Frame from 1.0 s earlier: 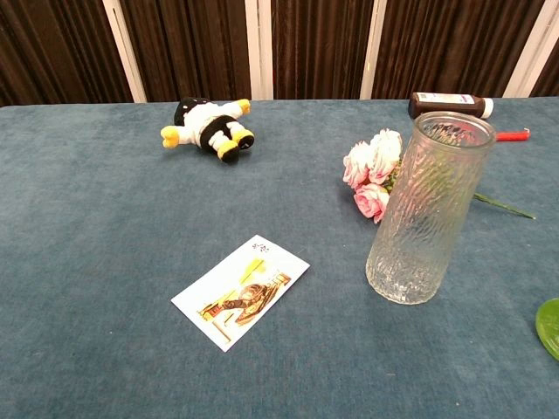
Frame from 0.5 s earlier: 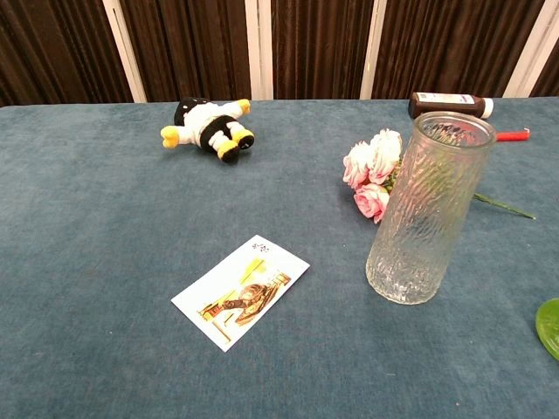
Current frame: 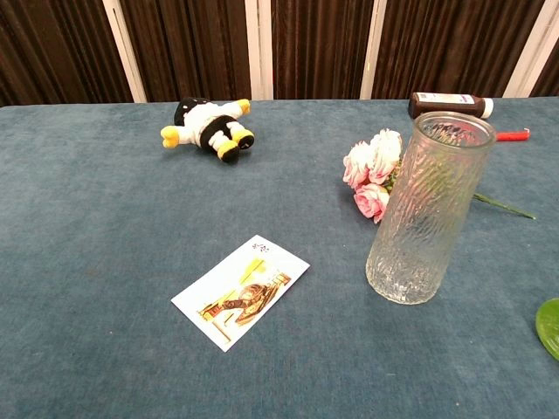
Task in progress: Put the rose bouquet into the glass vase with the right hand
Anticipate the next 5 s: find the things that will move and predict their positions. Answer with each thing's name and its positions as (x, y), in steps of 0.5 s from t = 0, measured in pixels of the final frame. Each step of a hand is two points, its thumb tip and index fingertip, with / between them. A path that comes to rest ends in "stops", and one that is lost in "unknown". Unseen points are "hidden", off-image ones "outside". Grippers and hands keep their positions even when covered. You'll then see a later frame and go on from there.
pink rose bouquet: (414, 177) (414, 177) (414, 177) (414, 177) (414, 179) (413, 181) (410, 175) (405, 155) (441, 64) (509, 22) (497, 3)
five-fingered robot hand: outside outside (544, 97)/(512, 90) (457, 142)/(416, 111) (424, 171)/(397, 142) (410, 185)/(393, 155) (398, 185)/(390, 156) (387, 169)/(383, 135) (419, 63)/(426, 32) outside outside

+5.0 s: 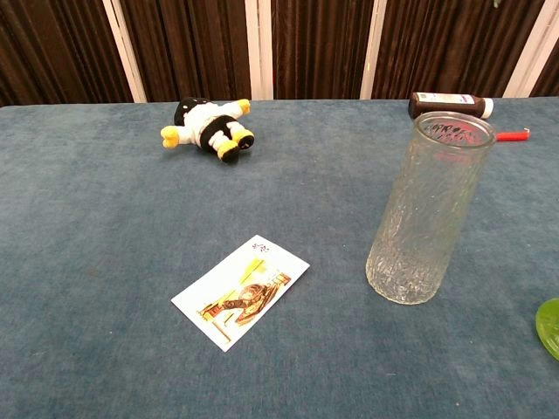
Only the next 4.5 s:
pink rose bouquet: (497, 3) (453, 22) (436, 34) (452, 40) (467, 36) (471, 38) (462, 62) (452, 77) stops
five-fingered robot hand: outside outside outside outside outside outside (450, 27)/(481, 7) (459, 79)/(485, 21) outside outside

